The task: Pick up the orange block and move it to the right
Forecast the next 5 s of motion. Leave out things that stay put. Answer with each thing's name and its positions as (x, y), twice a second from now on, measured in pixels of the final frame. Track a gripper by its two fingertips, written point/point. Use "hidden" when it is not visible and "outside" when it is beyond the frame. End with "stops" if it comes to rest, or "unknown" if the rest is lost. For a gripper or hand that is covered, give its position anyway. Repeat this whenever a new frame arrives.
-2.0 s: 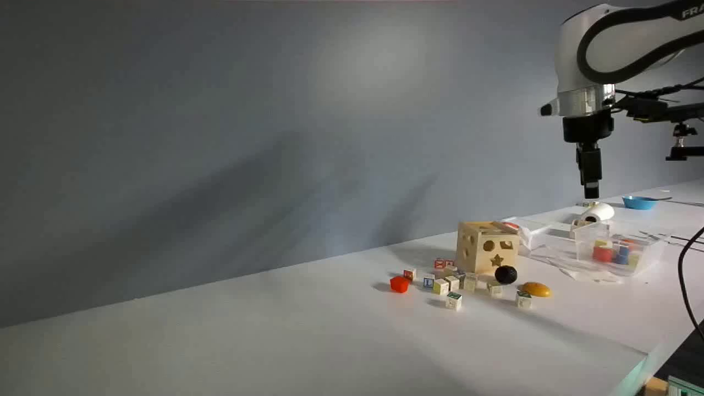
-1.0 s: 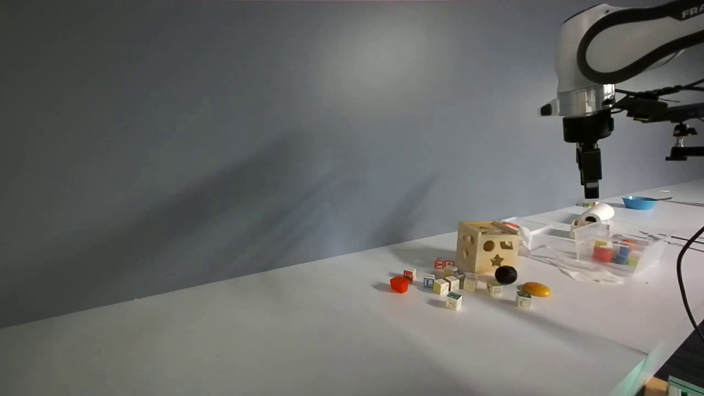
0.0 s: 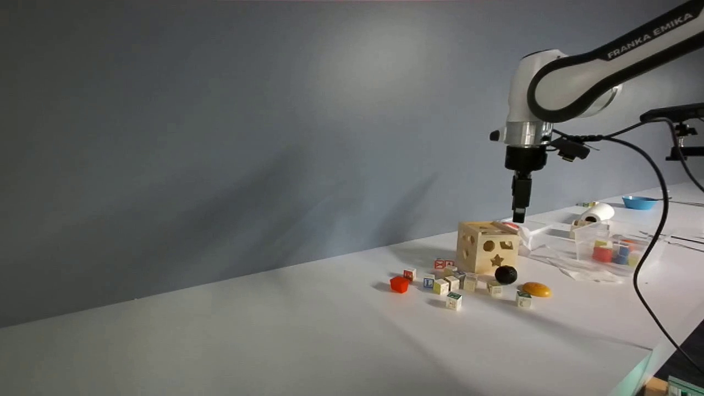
red-orange block: (399, 285) (399, 285) (399, 285) (399, 285) (399, 285) (399, 285) (399, 285) (399, 285) (399, 285) (401, 284) (402, 270)
gripper: (516, 210)/(517, 221) (484, 224)/(487, 237) (467, 233)/(467, 245) (467, 233)/(468, 245) (455, 246)/(445, 260) (437, 257)/(419, 269) (429, 269)/(410, 281) (419, 268)/(400, 280) (411, 270)/(393, 281) (408, 281)/(395, 289) (405, 281)/(397, 286)

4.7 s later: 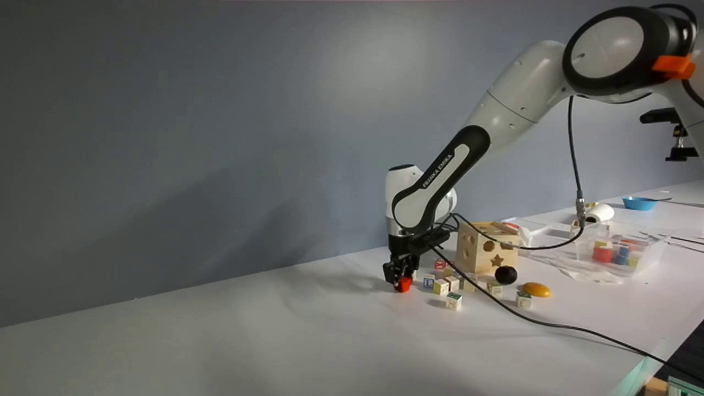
red-orange block: (403, 284) (402, 258) (430, 225) (472, 208) (504, 204) (516, 216) (529, 237) (533, 250) (535, 261) (538, 272) (535, 274)
gripper: (407, 285)/(399, 290) (404, 267)/(394, 271) (436, 228)/(424, 230) (480, 212)/(466, 212) (515, 209)/(501, 209) (526, 220)/(513, 221) (537, 243)/(523, 242) (544, 262)/(531, 258) (544, 275)/(531, 271) (544, 280)/(531, 276) (547, 280)/(522, 274)

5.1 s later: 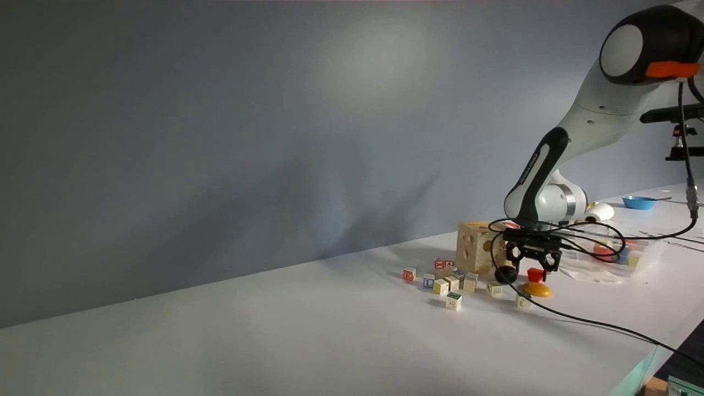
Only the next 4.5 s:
wooden shape sorter cube: (487, 249) (487, 249) (487, 249) (487, 248) (485, 246) (482, 244) (477, 242) stops
gripper: (544, 279)/(519, 273) (546, 274)/(517, 272) (545, 262)/(518, 263) (519, 253)/(510, 255) (506, 252)/(505, 252) (509, 246)/(509, 246) (503, 241)/(502, 241) (499, 242)/(499, 242) (499, 250)/(490, 253) (507, 240)/(482, 247)

